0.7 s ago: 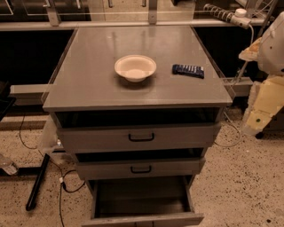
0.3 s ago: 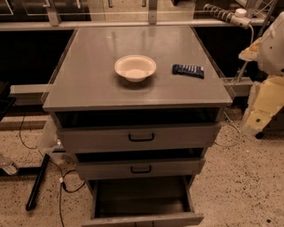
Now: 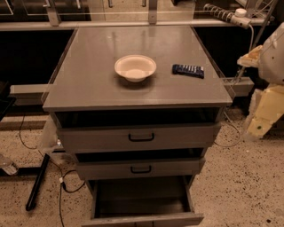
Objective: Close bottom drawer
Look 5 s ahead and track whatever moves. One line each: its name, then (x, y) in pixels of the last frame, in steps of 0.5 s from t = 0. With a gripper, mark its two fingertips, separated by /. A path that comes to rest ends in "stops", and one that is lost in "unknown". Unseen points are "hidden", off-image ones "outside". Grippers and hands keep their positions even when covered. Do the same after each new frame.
robot gripper with yellow fingers: (238, 62)/(248, 139) (227, 98)/(236, 162) (220, 136)/(226, 173) (216, 165)/(219, 174) (215, 168)/(218, 174) (211, 174)/(213, 180) (204, 187)/(206, 192) (199, 197)/(201, 202) (196, 200)/(197, 205) (193, 204)/(195, 209) (192, 212)/(193, 217)

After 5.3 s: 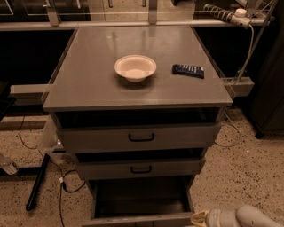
grey drawer with black handle: (143, 204) (143, 204) (143, 204) (143, 204) (143, 204) (143, 204) (143, 204) (143, 204) (142, 200) (141, 190) (141, 188)
robot gripper with yellow fingers: (191, 218)/(192, 222) (189, 218)/(191, 222) (185, 220)/(186, 223) (181, 223)/(183, 225) (179, 224)/(181, 225) (178, 224)/(180, 225) (177, 223)/(180, 225) (177, 222)/(180, 225) (179, 213)/(182, 222) (180, 206)/(184, 225) (182, 202)/(185, 225)

